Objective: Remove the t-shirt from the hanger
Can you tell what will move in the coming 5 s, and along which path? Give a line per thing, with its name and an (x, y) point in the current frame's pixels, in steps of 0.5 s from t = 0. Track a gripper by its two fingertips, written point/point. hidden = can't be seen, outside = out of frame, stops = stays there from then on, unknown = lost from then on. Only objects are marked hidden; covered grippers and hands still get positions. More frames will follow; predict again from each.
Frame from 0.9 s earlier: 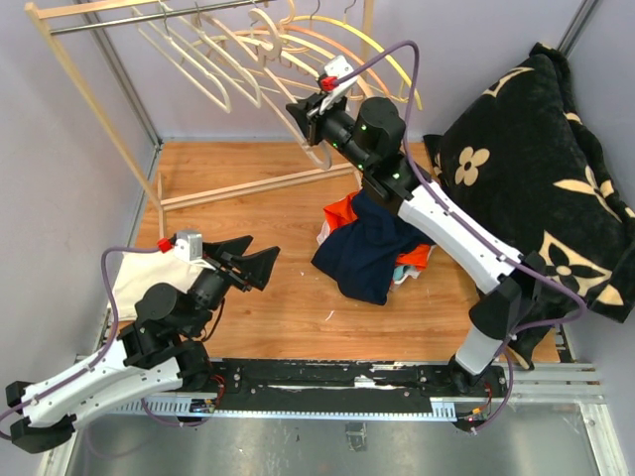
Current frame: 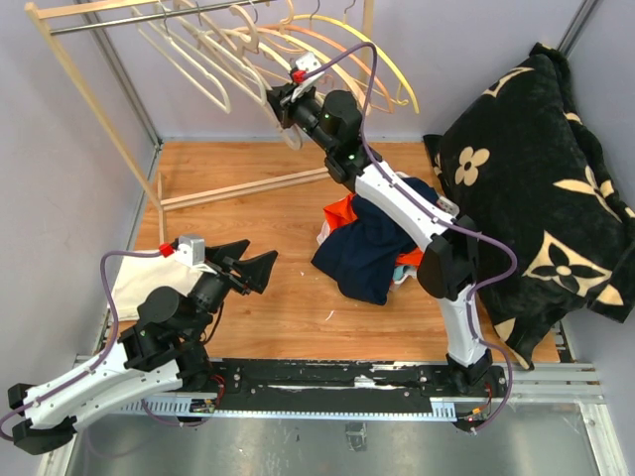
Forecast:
beige plastic hanger: (251, 69) (249, 61) (248, 59) (250, 57) (252, 55) (253, 55) (258, 57) (261, 60) (262, 63) stops
robot's left gripper: (249, 240)/(276, 249) (249, 241)/(276, 250) (249, 241)/(276, 250) (248, 242)/(275, 251) (247, 242)/(274, 250) (247, 242)/(274, 250) (247, 242)/(275, 250) (249, 242)/(276, 251) (247, 240)/(276, 249) (252, 231)/(285, 241) (257, 228)/(290, 238)
robot's right gripper: (265, 89)/(267, 88) (261, 78)/(262, 77) (258, 78)/(259, 77) (260, 72)/(262, 71) (264, 71)/(265, 71) (263, 71)/(264, 71) (259, 81)/(270, 76) (272, 73)/(286, 65) (296, 71)/(316, 59) (375, 120)/(422, 99) (438, 214)/(483, 203)

